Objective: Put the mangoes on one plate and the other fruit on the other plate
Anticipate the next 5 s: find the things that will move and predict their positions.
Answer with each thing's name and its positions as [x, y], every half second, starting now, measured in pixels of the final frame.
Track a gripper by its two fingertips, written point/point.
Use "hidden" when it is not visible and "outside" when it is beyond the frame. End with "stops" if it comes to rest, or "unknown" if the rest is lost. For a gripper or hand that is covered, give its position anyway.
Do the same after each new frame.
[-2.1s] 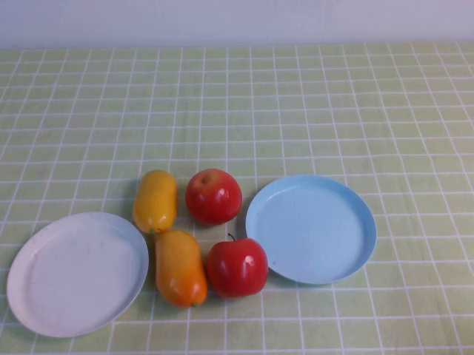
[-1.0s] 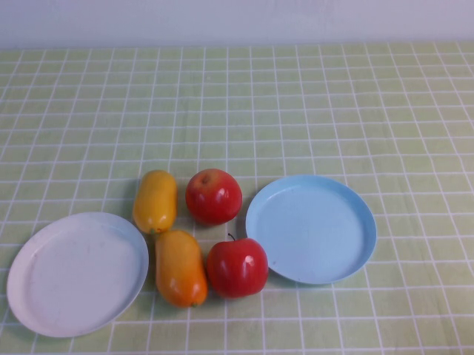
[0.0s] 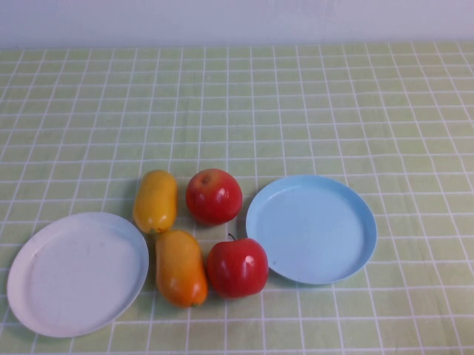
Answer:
red apple with yellow patch: [213, 197] [213, 197] [213, 197] [213, 197] [213, 197] [213, 197] [213, 197] [213, 197] [206, 186] [198, 175] [163, 195]
robot's left gripper: outside outside [27, 214]/[28, 214] [165, 200]/[166, 200] [202, 163]/[212, 168] [198, 165]/[237, 176] [195, 163]/[233, 169] [192, 175]/[230, 182] [191, 178]/[229, 183] [191, 167]/[224, 173] [94, 199]/[134, 214]

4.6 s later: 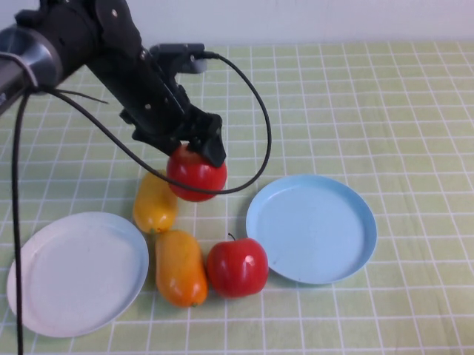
red apple with yellow patch: [196, 172] [155, 200] [113, 229] [72, 257] [74, 253] [77, 250] [77, 253] stops
red apple with stem: [237, 268] [237, 268] [237, 268] [237, 268] [237, 268] [237, 268] [236, 266] [232, 259] [233, 260] [229, 258] [159, 211]
large orange mango: [181, 268] [181, 268] [181, 268] [181, 268] [181, 268] [181, 268] [180, 268] [177, 268] [178, 268] [174, 268] [199, 263]
robot's left gripper: [183, 155]/[218, 162] [70, 226]/[112, 241] [58, 244]/[105, 260] [43, 225]/[95, 238] [185, 240]/[222, 274] [227, 223]/[236, 277] [234, 225]/[243, 276] [237, 227]/[245, 276] [234, 232]/[247, 279] [234, 235]/[246, 275] [174, 152]/[200, 191]

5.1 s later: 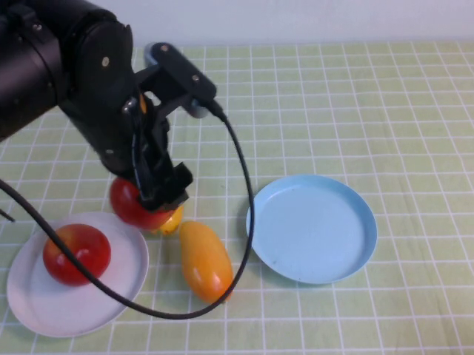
red apple with yellow patch: [77, 254] [76, 255] [72, 255] [63, 251] [62, 249] stops
red apple with stem: [142, 199] [123, 241] [104, 276] [91, 277] [100, 277] [105, 278] stops
large orange mango: [206, 261] [196, 265] [190, 268] stops
robot's left gripper: [140, 163]/[172, 197] [120, 235]/[154, 264] [88, 240]/[123, 268] [81, 249]/[119, 273] [96, 248]/[132, 271] [92, 246]/[135, 273] [89, 238]/[134, 264] [118, 222]/[161, 251] [149, 221]/[155, 225] [149, 186]/[150, 186] [115, 196]/[115, 196]

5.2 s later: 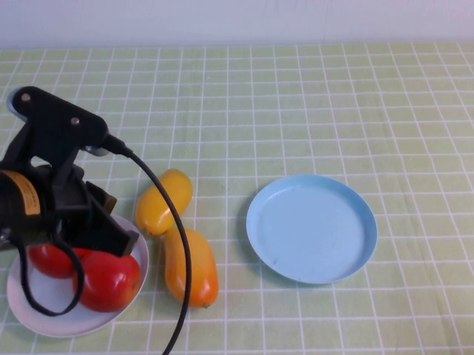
robot's left gripper: [104, 204]/[105, 204] [99, 151]/[99, 151] outside outside outside stops
robot's right gripper: outside outside outside outside outside outside outside outside outside [295, 248]/[295, 248] [170, 259]/[218, 240]

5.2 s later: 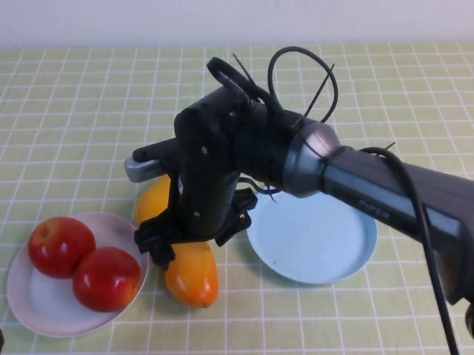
small yellow mango: [164, 202] [164, 202] [164, 202] [164, 202] [164, 202] [164, 202] [166, 200] [172, 198] [181, 160] [191, 96] [331, 197]
large orange mango: [191, 267] [200, 261] [254, 217] [294, 215] [295, 235] [289, 241] stops
robot's right gripper: [164, 261]/[215, 241] [172, 279]/[217, 260] [201, 221]/[243, 204] [282, 230]/[324, 221] [268, 227]/[318, 217] [167, 185]/[221, 184] [140, 192]/[189, 196] [153, 210]/[198, 209] [161, 192]/[199, 186] [173, 115]/[217, 103] [311, 214]/[353, 199]

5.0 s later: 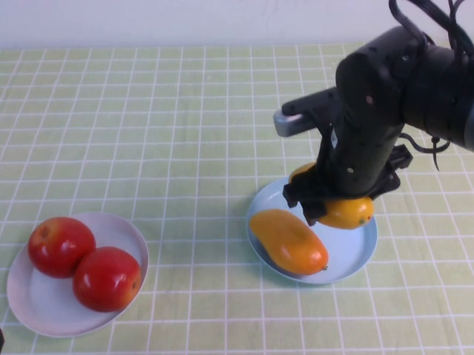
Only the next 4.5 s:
small yellow mango: [331, 197] [333, 214] [330, 230] stops
large orange mango: [288, 242] [283, 243] [276, 237] stops
robot's right gripper: [311, 214]/[353, 199] [314, 232]/[354, 221] [312, 230]/[363, 216] [378, 204]/[381, 203] [446, 263]/[447, 263] [445, 260]/[445, 260] outside outside outside outside

